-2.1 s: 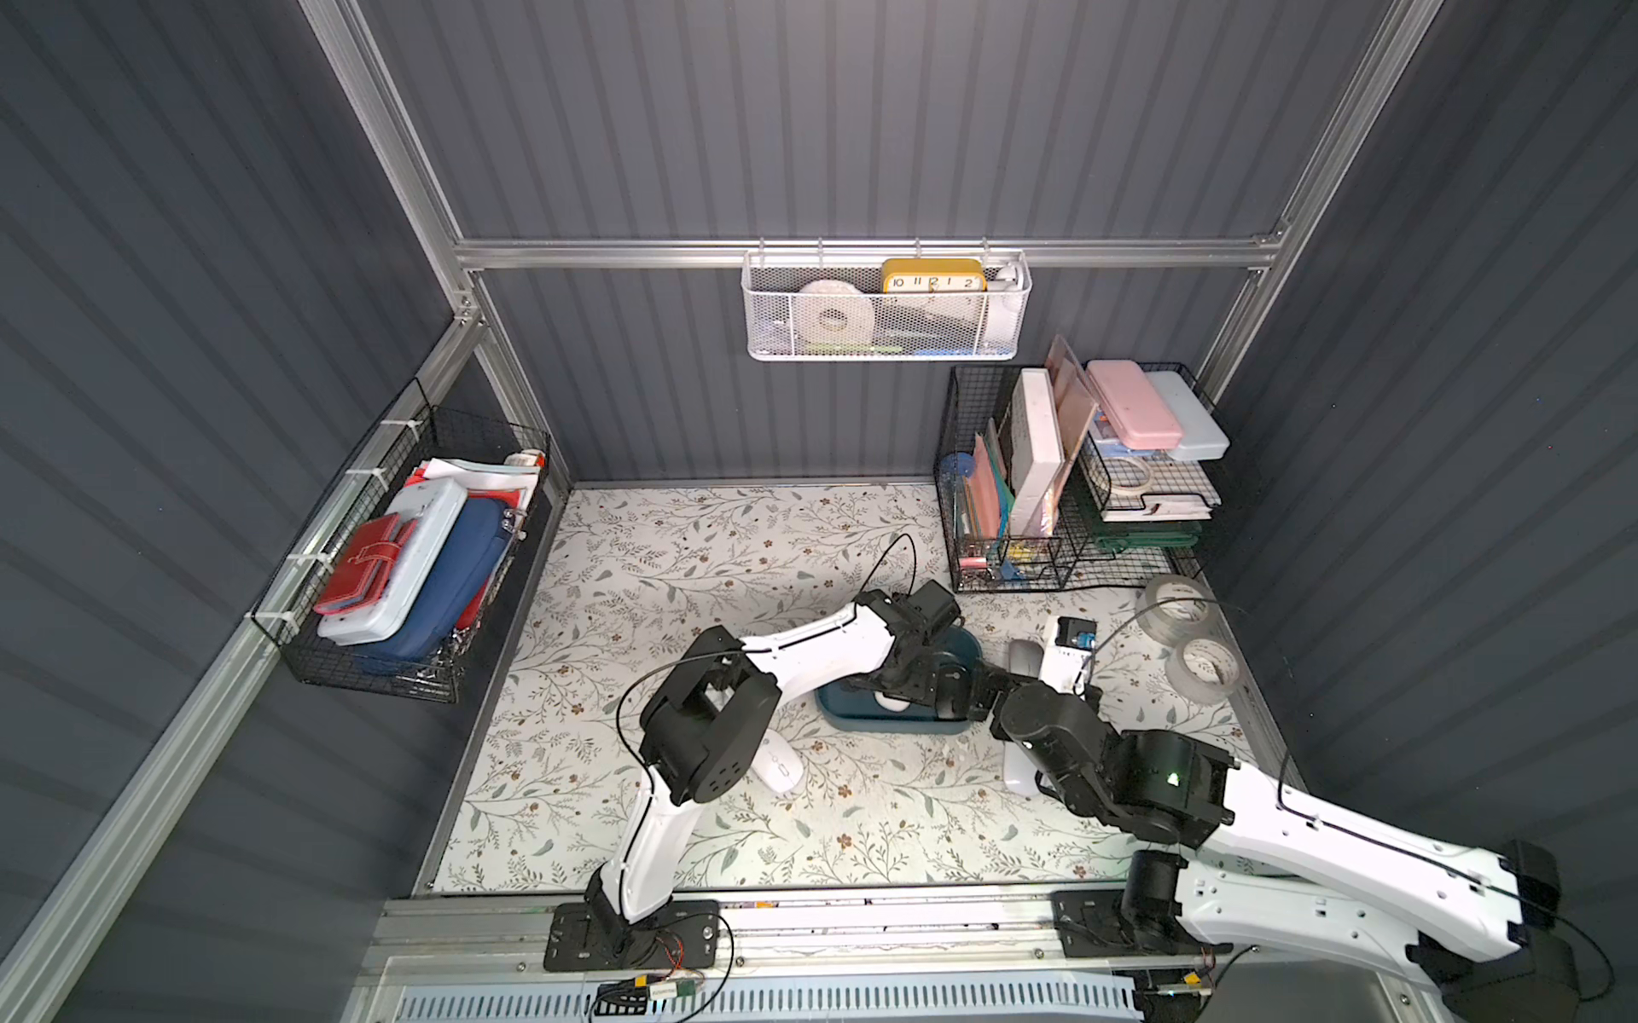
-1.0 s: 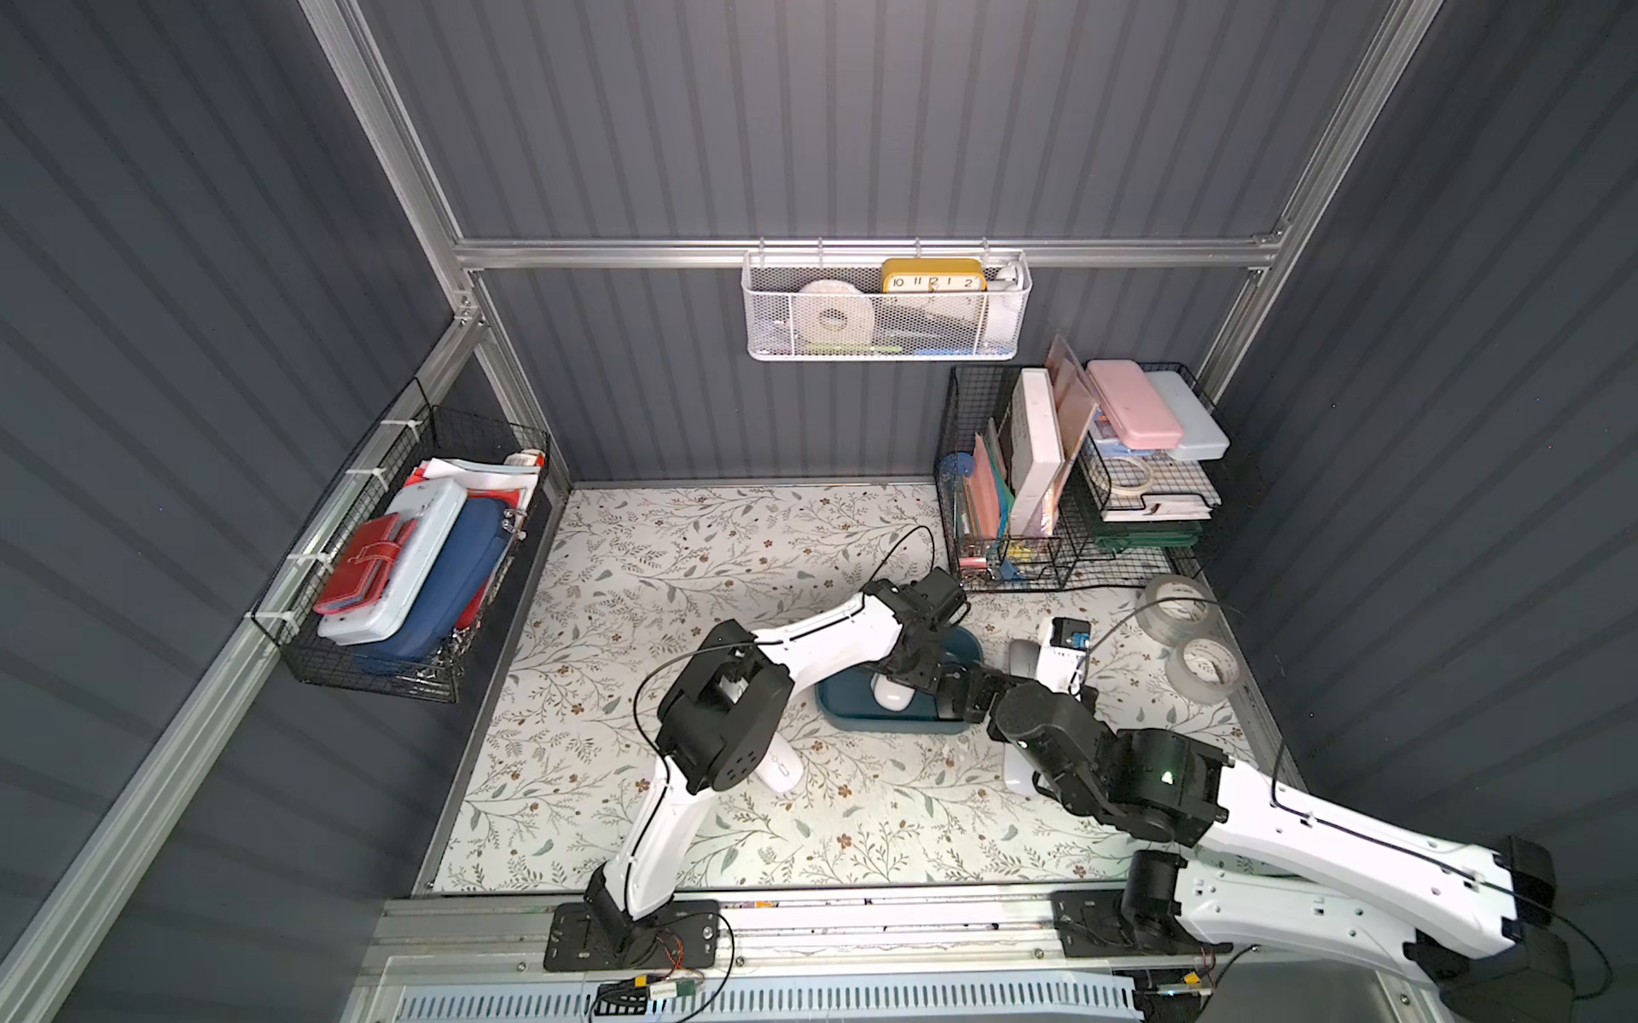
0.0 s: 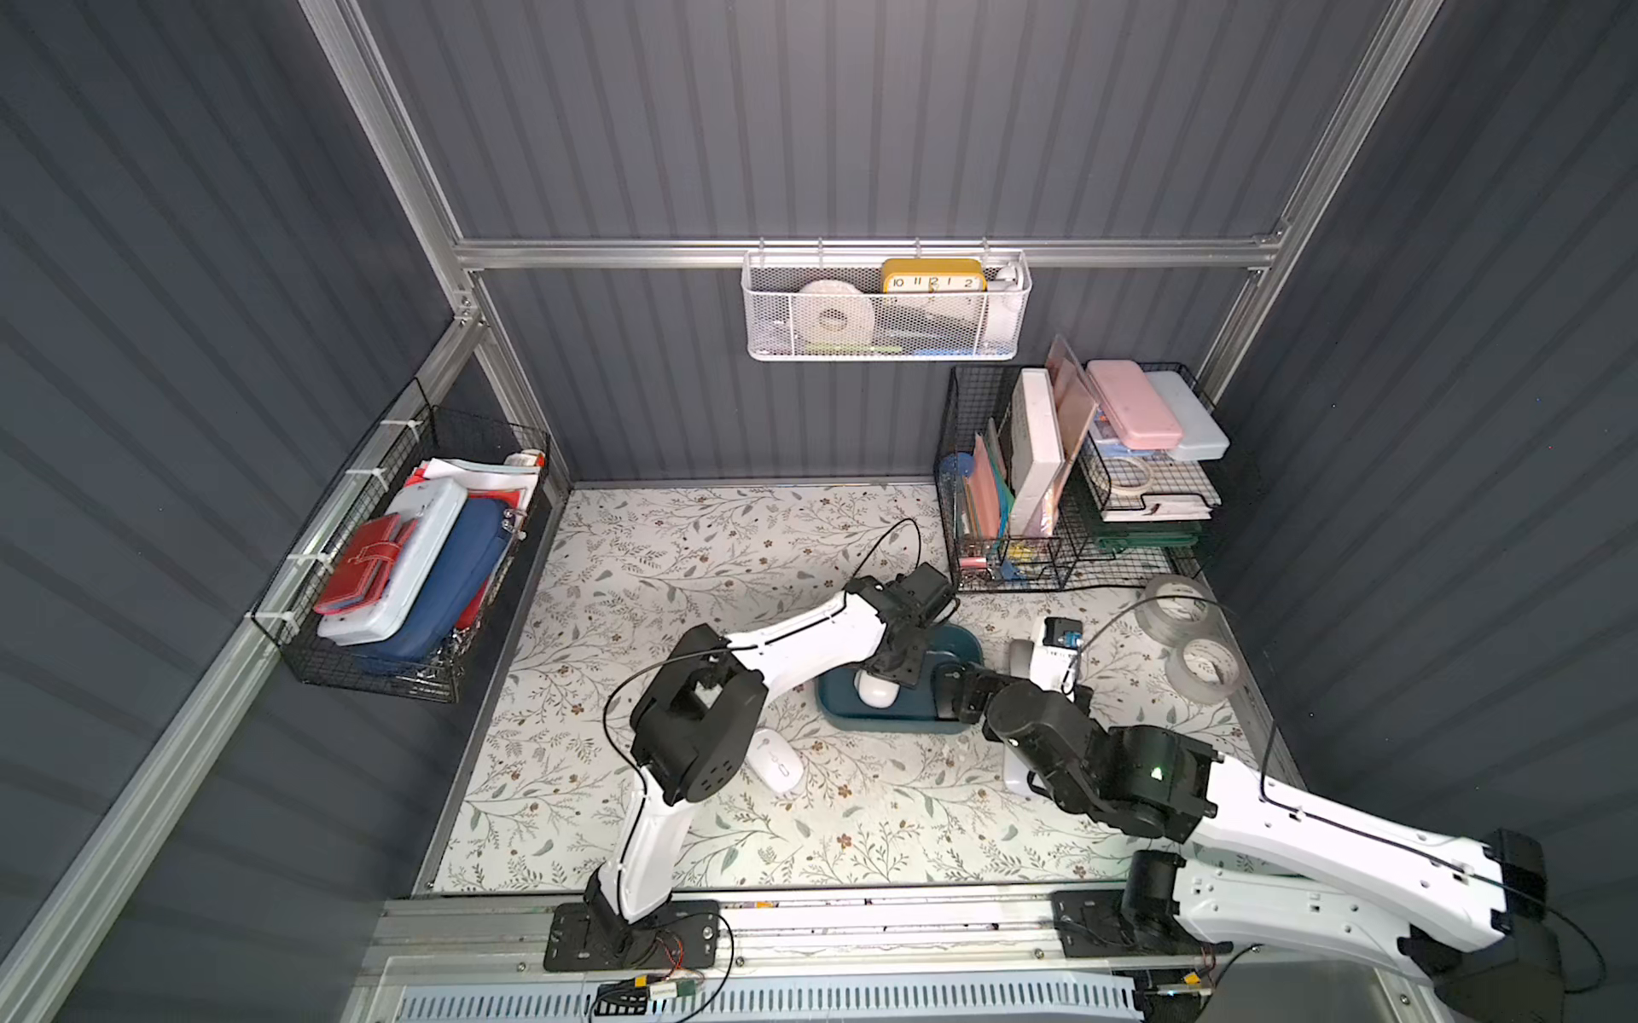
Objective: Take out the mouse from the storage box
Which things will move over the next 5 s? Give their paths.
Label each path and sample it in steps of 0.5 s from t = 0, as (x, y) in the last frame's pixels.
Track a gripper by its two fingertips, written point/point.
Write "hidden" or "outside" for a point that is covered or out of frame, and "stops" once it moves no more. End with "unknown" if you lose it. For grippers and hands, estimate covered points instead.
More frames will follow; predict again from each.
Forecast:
white computer mouse: (878, 683) (875, 724) (847, 795) stops
robot's left gripper: (869, 661)/(905, 672) (865, 696)/(905, 710) (831, 772)/(873, 782) (830, 781)/(870, 790) (827, 779)/(879, 791) (798, 715)/(867, 719) (751, 718)/(824, 712) (742, 730)/(812, 722) stops
robot's right gripper: (967, 666)/(1038, 678) (967, 668)/(1038, 679) (962, 668)/(1034, 678) (954, 668)/(1026, 677) (956, 666)/(1028, 677) (952, 652)/(1023, 665) (909, 664)/(977, 666) (899, 677)/(964, 676) (901, 682)/(964, 681) (876, 683)/(938, 681) (893, 672)/(955, 664)

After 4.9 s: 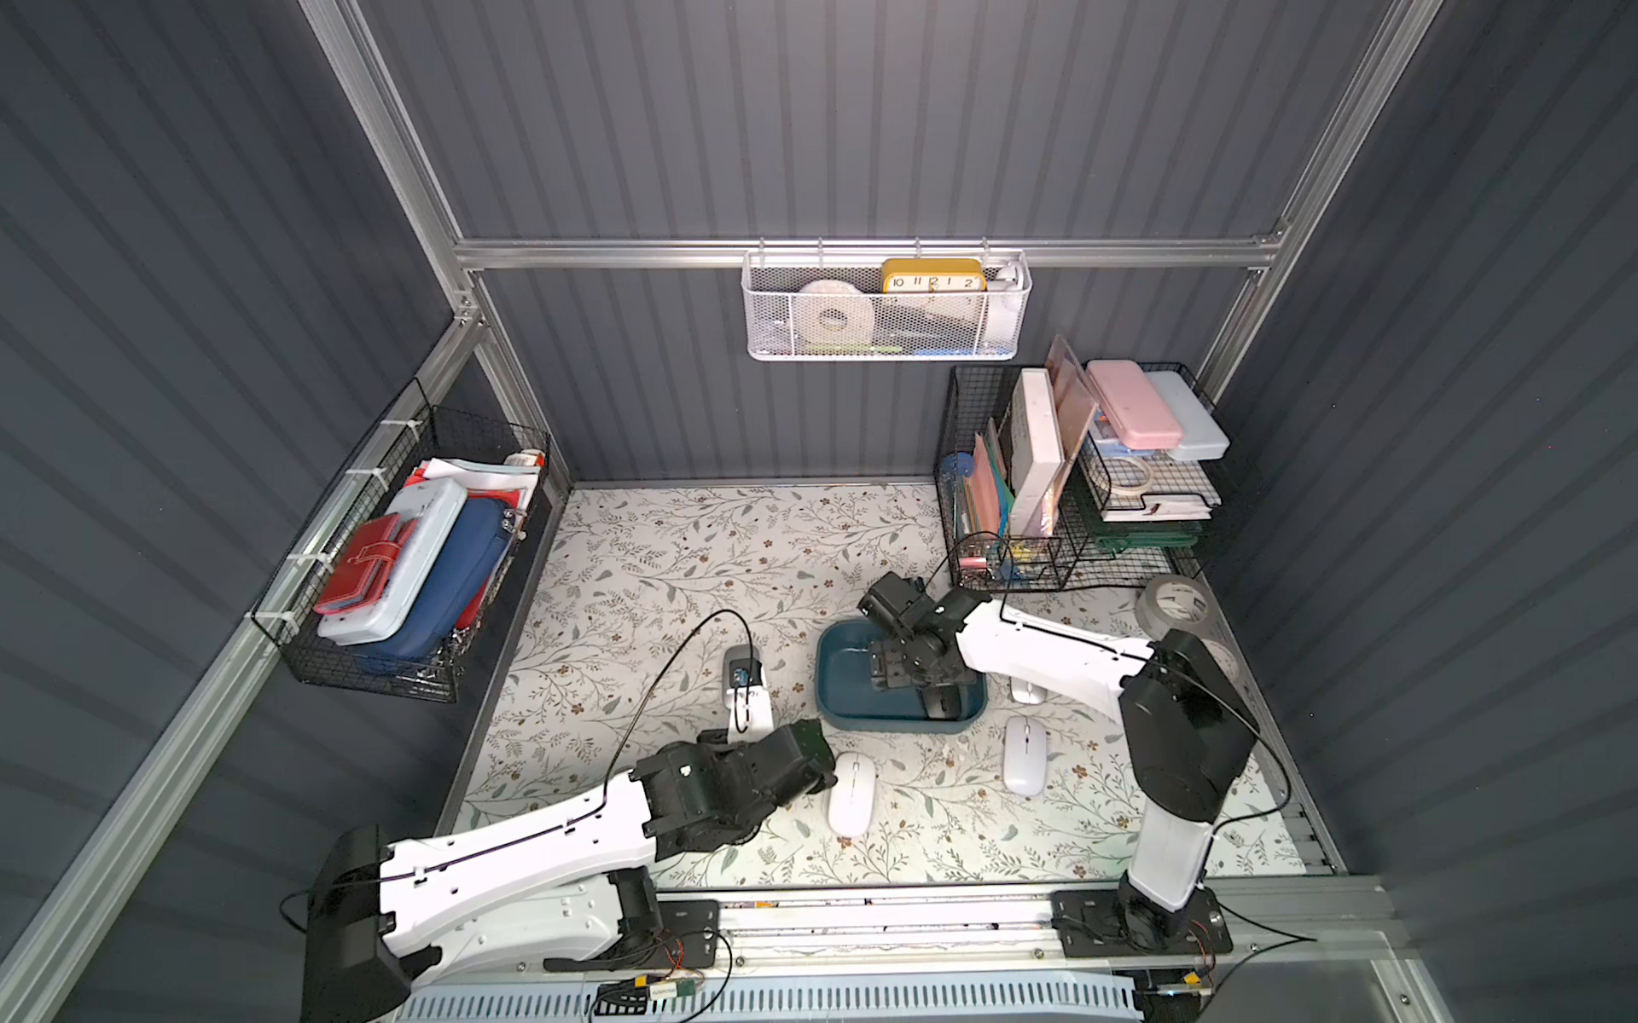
black computer mouse: (939, 693) (939, 693) (935, 693) (929, 693) (929, 693) (928, 693) (926, 691) (925, 683) (931, 674) (940, 741) (929, 793)
robot's left gripper: (740, 732)/(811, 725) (754, 724)/(825, 718) (762, 721)/(834, 716) (774, 715)/(844, 710) (767, 715)/(838, 708) (758, 721)/(828, 713) stops
robot's right gripper: (884, 674)/(946, 669) (903, 678)/(963, 666) (897, 694)/(953, 683) (886, 696)/(935, 687) (895, 698)/(945, 688) (892, 698)/(938, 690) (896, 698)/(935, 691) (897, 679)/(937, 672) (904, 661)/(946, 656) (917, 744)/(961, 733) (903, 791)/(946, 778)

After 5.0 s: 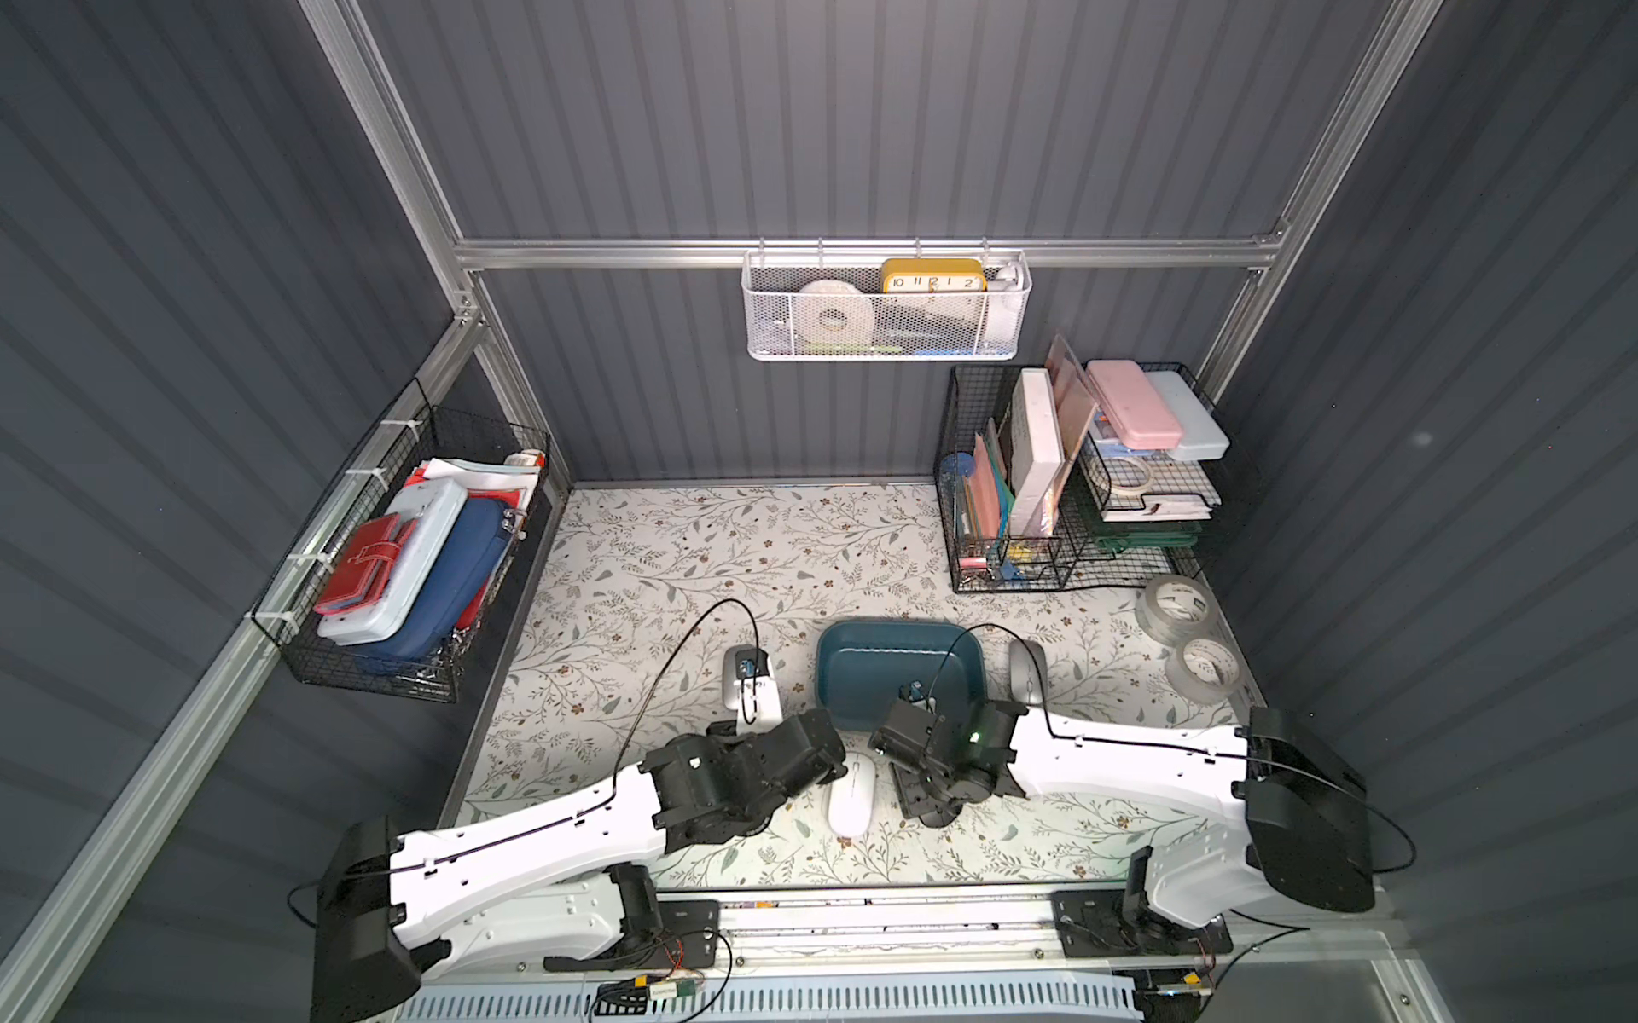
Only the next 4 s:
robot's left gripper: (751, 723)/(821, 713) (749, 724)/(820, 715) (749, 724)/(820, 714) (738, 716)/(810, 706) (711, 648)/(790, 638) (679, 611)/(749, 601) (627, 597)/(690, 588) (633, 621)/(693, 614) (638, 620)/(696, 614)
robot's right gripper: (903, 791)/(946, 778) (900, 803)/(942, 790) (898, 806)/(941, 792) (907, 775)/(961, 757) (951, 676)/(1027, 663) (1010, 599)/(1086, 606) (1076, 580)/(1149, 597) (1087, 606)/(1156, 625) (1076, 597)/(1143, 612)

